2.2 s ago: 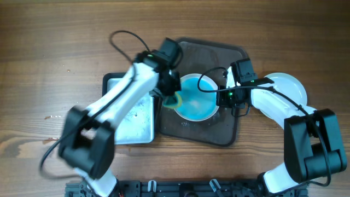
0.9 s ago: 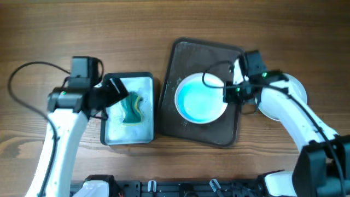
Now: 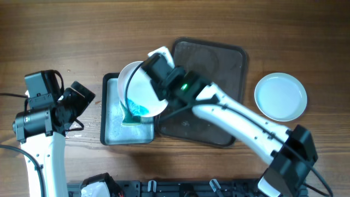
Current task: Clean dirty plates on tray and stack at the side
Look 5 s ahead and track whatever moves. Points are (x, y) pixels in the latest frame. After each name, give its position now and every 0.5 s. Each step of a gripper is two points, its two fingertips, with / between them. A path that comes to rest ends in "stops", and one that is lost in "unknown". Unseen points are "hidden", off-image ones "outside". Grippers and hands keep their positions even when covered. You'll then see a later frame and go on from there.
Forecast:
white plate: (143, 89) (138, 84) (143, 79) (140, 81) (137, 83) (135, 82) (132, 82) (138, 81) (140, 93) (183, 47) (273, 72)
robot's right gripper: (166, 77)/(166, 77) (160, 76)/(161, 76) (158, 71)/(158, 71) (148, 74)/(148, 74) (147, 75)/(148, 74) (148, 74)/(148, 74) (145, 73)/(145, 72) (145, 67)/(145, 67) (155, 83)/(155, 83) (221, 44)/(221, 44) (318, 92)/(318, 92)

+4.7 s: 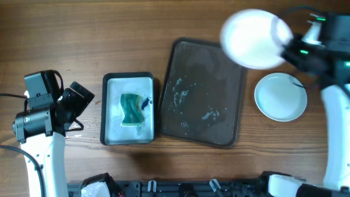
white plate: (256, 39) (284, 94) (279, 96) stops
robot's left gripper: (67, 118)/(86, 94) (67, 118)/(86, 94) (67, 118)/(86, 94) (67, 118)/(86, 94) (67, 118)/(86, 94) (67, 118)/(86, 94) (67, 118)/(86, 94) (67, 118)/(86, 94) (71, 122)/(90, 98) (69, 151)/(91, 130) (68, 115)/(90, 98)
robot's right gripper: (291, 52)/(291, 52) (304, 110)/(304, 110) (283, 86)/(291, 95) (228, 110)/(250, 98) (235, 100)/(261, 87) (240, 116)/(271, 106) (235, 108)/(264, 99) stops

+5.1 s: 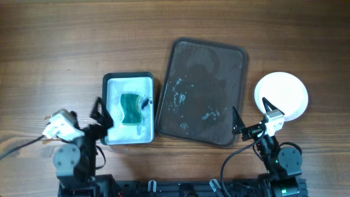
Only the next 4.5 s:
robot's left gripper: (75, 110)/(99, 99) (98, 105)/(123, 103) stops

